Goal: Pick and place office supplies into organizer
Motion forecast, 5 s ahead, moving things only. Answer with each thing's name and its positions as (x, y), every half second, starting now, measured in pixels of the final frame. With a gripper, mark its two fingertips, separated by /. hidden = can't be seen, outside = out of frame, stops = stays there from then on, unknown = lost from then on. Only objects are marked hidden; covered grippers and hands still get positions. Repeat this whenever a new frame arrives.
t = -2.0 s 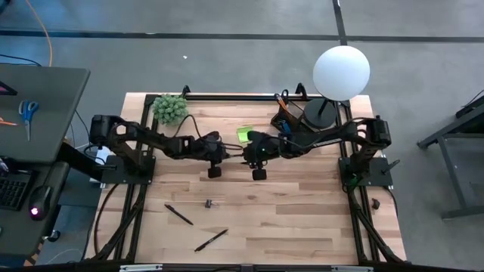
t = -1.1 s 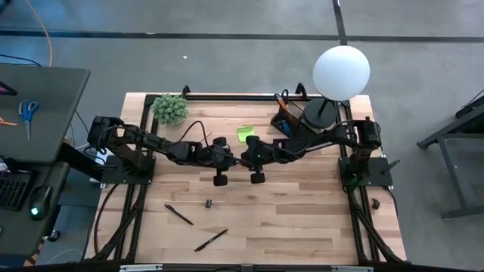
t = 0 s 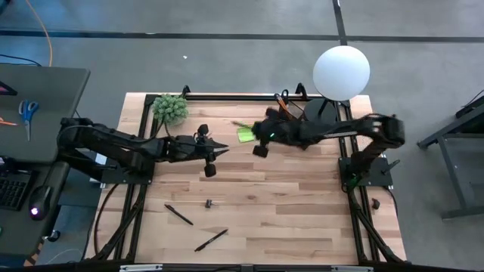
dark pen: (248, 127) (294, 113) (299, 112) (302, 114) (303, 117) (302, 119) (301, 121) (299, 122) (298, 121) (296, 120) (291, 124)
robot's right gripper: (251, 131)/(252, 130) (286, 111)/(287, 109) (293, 105)/(295, 104) (294, 105)/(294, 105) (293, 112)/(294, 112) (293, 118)/(293, 118) (294, 124)/(294, 123) (295, 129)/(298, 125) (297, 122)/(298, 121) (295, 118)/(297, 117) (296, 110)/(297, 109)

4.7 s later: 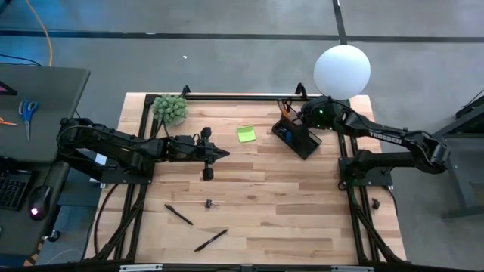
dark pen: (296, 119) (288, 127) (280, 134) (272, 139) (268, 141) (268, 143) (268, 144) (270, 160) (272, 176) (274, 189) (274, 189)
robot's left gripper: (229, 154)/(229, 154) (238, 159)/(238, 159) (253, 148)/(252, 152) (265, 135)/(261, 148) (264, 137)/(262, 143) (259, 134)/(257, 139) (258, 133)/(256, 137) (259, 135)/(259, 136) (262, 139)/(262, 139) (258, 152)/(258, 152) (255, 168)/(255, 168)
robot's right gripper: (296, 114)/(297, 114) (296, 112)/(296, 111) (287, 132)/(288, 130) (279, 141)/(279, 140) (270, 141)/(271, 140) (264, 144)/(265, 143) (262, 145)/(263, 144) (257, 146)/(258, 144) (249, 152)/(250, 149) (259, 154)/(260, 151) (275, 189)/(276, 184)

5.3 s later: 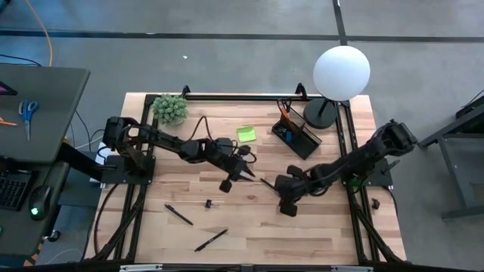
robot's left gripper: (254, 177)/(253, 180) (255, 180)/(252, 188) (254, 189)/(250, 196) (254, 186)/(251, 193) (254, 185)/(251, 191) (252, 181)/(250, 187) (254, 183)/(252, 189) (258, 185)/(256, 192) (263, 182)/(261, 188) (266, 184)/(265, 187) (265, 187)/(265, 188)
robot's right gripper: (278, 197)/(279, 193) (285, 204)/(286, 200) (289, 209)/(291, 198) (288, 197)/(290, 189) (290, 197)/(291, 193) (289, 196)/(289, 195) (291, 196)/(291, 195) (286, 192)/(287, 191) (283, 191)/(283, 191) stops

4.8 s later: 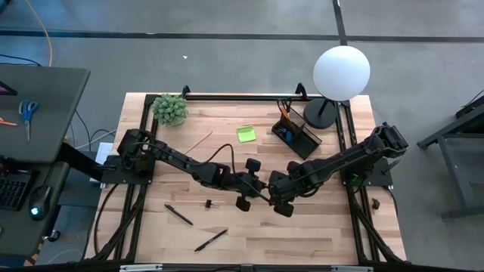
dark pen: (271, 191) (274, 199) (267, 196) (261, 193) (258, 189) (256, 185) (285, 161) (291, 128) (290, 119) (289, 116) (289, 115)
robot's left gripper: (265, 186)/(265, 186) (268, 199)/(268, 199) (264, 189)/(264, 189) (255, 191)/(255, 191) (256, 194)/(256, 195) (263, 195)/(260, 198) (266, 181)/(264, 188) (257, 168)/(257, 172) (248, 164)/(248, 165) stops
robot's right gripper: (282, 191)/(283, 190) (286, 199)/(288, 191) (288, 188)/(290, 178) (261, 192)/(262, 182) (249, 196)/(248, 191) (251, 188)/(251, 187) (281, 152)/(282, 151) (289, 119)/(290, 118) (286, 100)/(287, 99) (288, 104)/(289, 103) (289, 114)/(291, 113)

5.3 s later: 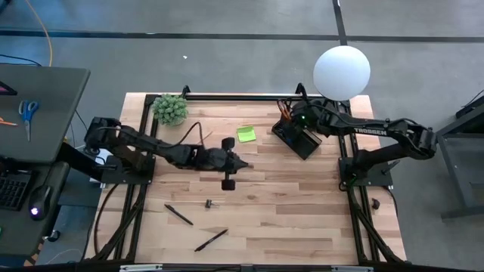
robot's left gripper: (247, 165)/(247, 166) (245, 170)/(245, 170) (237, 173)/(237, 174) (217, 195)/(217, 195) (218, 211)/(219, 213) (213, 200)/(214, 212) (207, 198)/(207, 209) (209, 198)/(207, 212) (209, 199)/(206, 210) stops
robot's right gripper: (290, 117)/(293, 114) (283, 125)/(292, 117) (265, 150)/(268, 139) (247, 175)/(248, 166) (240, 193)/(240, 185) (245, 203)/(243, 192) (241, 189)/(240, 179) (242, 193)/(241, 184) (244, 196)/(243, 187) stops

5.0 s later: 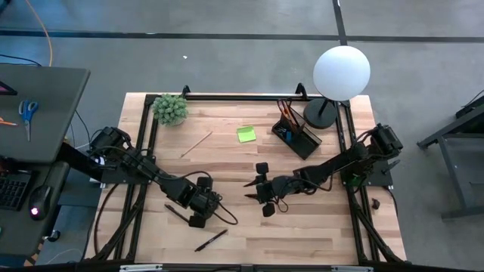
robot's left gripper: (211, 201)/(210, 210) (211, 206)/(210, 207) (211, 206)/(210, 211) (211, 196)/(207, 209) (212, 199)/(206, 212) (213, 197)/(209, 208) (213, 199)/(208, 210) (218, 200)/(214, 211) (222, 196)/(223, 208) (216, 194)/(220, 204) (215, 196)/(218, 207)

